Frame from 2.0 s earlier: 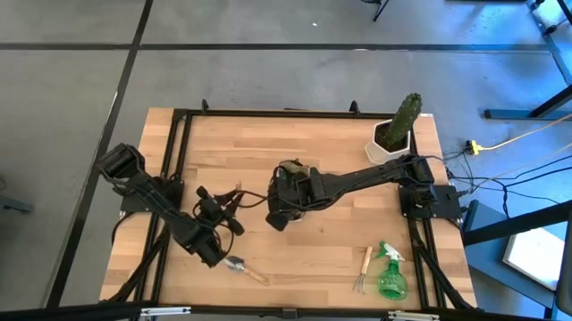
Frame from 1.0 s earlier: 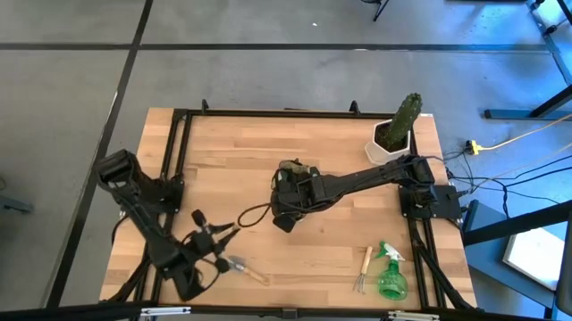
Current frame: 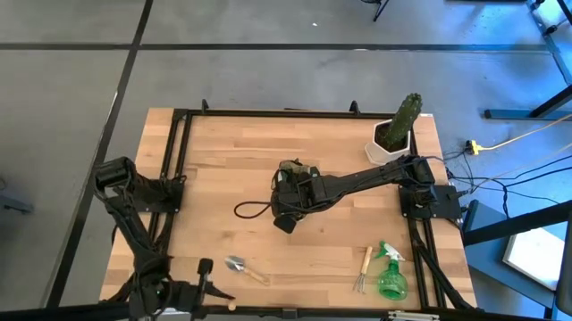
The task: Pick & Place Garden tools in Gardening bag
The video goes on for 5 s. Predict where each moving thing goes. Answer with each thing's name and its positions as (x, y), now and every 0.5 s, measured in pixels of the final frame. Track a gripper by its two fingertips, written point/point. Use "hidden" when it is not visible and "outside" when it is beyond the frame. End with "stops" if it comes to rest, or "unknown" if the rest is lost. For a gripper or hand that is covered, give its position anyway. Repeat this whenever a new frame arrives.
beige and green gardening bag: (298, 189) (298, 189) (301, 187) (303, 185) (303, 183) (303, 183) (304, 182) (304, 182) (304, 182) (305, 182) (311, 180)
small wooden-handled garden tool: (229, 301) (235, 254) (258, 213) (269, 193) (272, 188) (274, 184) (276, 180) (275, 180) (275, 182) (277, 185) (279, 187)
robot's left gripper: (234, 301)/(233, 306) (239, 253)/(238, 257) (262, 206)/(263, 210) (273, 188)/(274, 192) (276, 182)/(277, 185) (280, 176)/(281, 179) (283, 175)/(284, 178) (281, 173)/(282, 176) (280, 178)/(282, 181) (282, 183)/(283, 186) (283, 186)/(284, 189)
robot's right gripper: (286, 203)/(286, 202) (289, 204)/(289, 203) (289, 204)/(289, 203) (286, 198)/(287, 198) (288, 196)/(288, 196) (288, 194)/(288, 193) (289, 196)/(289, 195) (291, 196)/(291, 195) (293, 195)/(294, 195) stops

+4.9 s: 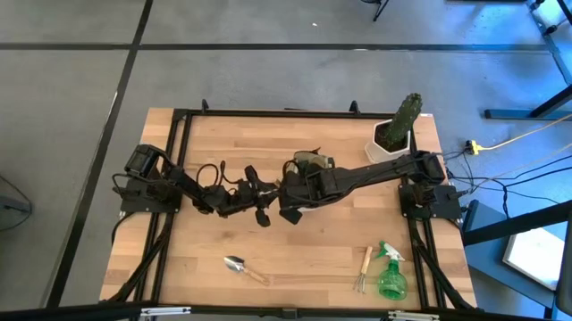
robot's left gripper: (283, 186)/(284, 189) (286, 179)/(287, 182) (290, 182)/(291, 185) (292, 184)/(293, 187) (293, 185)/(294, 188) (294, 185)/(295, 188) (300, 187)/(301, 189) (300, 186)/(301, 189) (299, 185)/(301, 190) (292, 182)/(298, 192) (286, 181)/(294, 191)

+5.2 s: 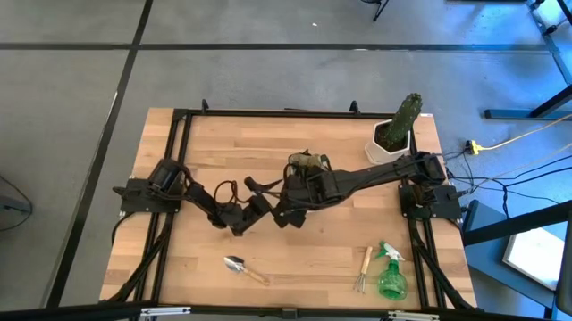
robot's left gripper: (283, 180)/(291, 190) (276, 194)/(283, 204) (274, 196)/(280, 207) (276, 195)/(283, 206) (284, 194)/(289, 205) (285, 195)/(291, 206) (288, 202)/(292, 212) (287, 206)/(291, 217) (279, 200)/(284, 209) (279, 196)/(281, 198) (279, 197)/(279, 198)
robot's right gripper: (293, 202)/(301, 189) (297, 223)/(301, 203) (316, 260)/(316, 239) (321, 266)/(323, 246) (334, 233)/(337, 222) (333, 234)/(335, 225) (332, 217)/(335, 210) (329, 202)/(329, 202) (321, 209)/(321, 209) stops

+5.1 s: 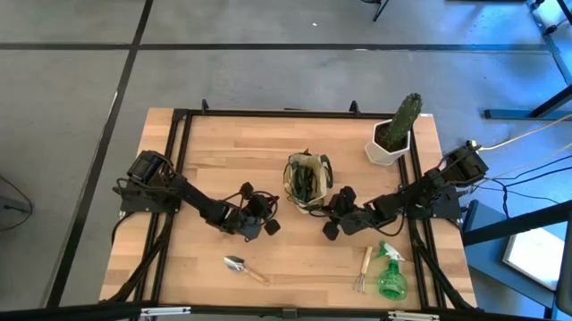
robot's left gripper: (279, 197)/(279, 197) (275, 196)/(275, 197) (274, 195)/(275, 195) (273, 196)/(273, 197) (275, 194)/(275, 194) (275, 192)/(275, 192) (271, 190)/(271, 190) (265, 199)/(265, 199) (262, 236)/(262, 237) (255, 288)/(254, 289) (248, 274)/(244, 284)
robot's right gripper: (319, 208)/(319, 208) (320, 220)/(320, 220) (329, 235)/(329, 235) (352, 258)/(353, 257) (343, 279)/(350, 272) (306, 278)/(309, 267) (285, 268)/(289, 257) (269, 273)/(271, 261) (282, 273)/(285, 260) (289, 278)/(287, 265) (302, 263)/(302, 250)

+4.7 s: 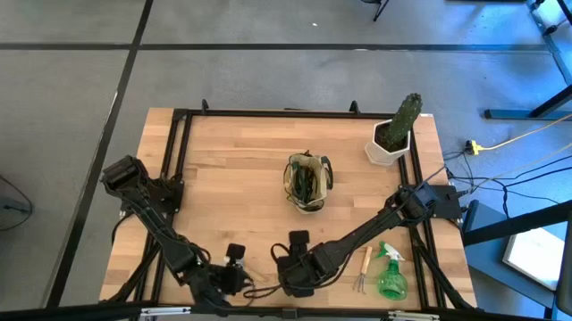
metal trowel with wooden handle: (246, 270) (246, 270) (246, 270) (246, 270) (243, 267) (237, 268) (231, 270) (230, 271) (236, 272) (260, 274) (281, 265)
robot's left gripper: (253, 281)/(252, 285) (247, 270)/(242, 283) (251, 263)/(245, 276) (248, 268)/(245, 277) (253, 259)/(252, 263) (248, 250)/(249, 254) (233, 267)/(234, 271) (237, 270)/(238, 274) (239, 269)/(240, 273) (260, 266)/(261, 270) (283, 271)/(283, 276)
robot's right gripper: (291, 268)/(290, 256) (301, 263)/(302, 251) (304, 265)/(305, 253) (303, 262)/(305, 250) (305, 261)/(307, 249) (298, 253)/(300, 241) (279, 292)/(278, 279) (277, 291)/(276, 277) (282, 290)/(281, 275) (294, 271)/(291, 256) (313, 265)/(309, 247)

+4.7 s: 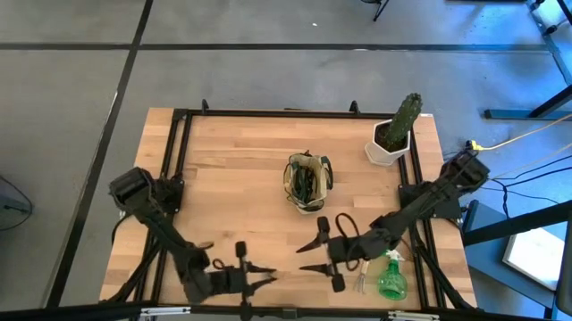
metal trowel with wooden handle: (272, 275) (287, 259) (302, 243) (306, 236) (309, 229) (310, 227) (309, 227) (310, 227) (313, 227) (312, 228) (313, 232)
robot's left gripper: (276, 271)/(277, 276) (293, 257)/(292, 262) (304, 243)/(304, 247) (306, 237)/(306, 242) (313, 225)/(313, 230) (312, 225)/(312, 229) (312, 226)/(311, 231) (311, 227)/(311, 232) (301, 239)/(299, 255) (289, 266)/(282, 277) (301, 271)/(300, 274)
robot's right gripper: (300, 269)/(296, 254) (315, 259)/(312, 242) (312, 248)/(312, 232) (308, 242)/(308, 225) (305, 241)/(304, 224) (305, 240)/(305, 223) (304, 233)/(305, 219) (304, 228)/(304, 222) (309, 222)/(310, 217) (305, 238)/(305, 234) (303, 240)/(302, 240)

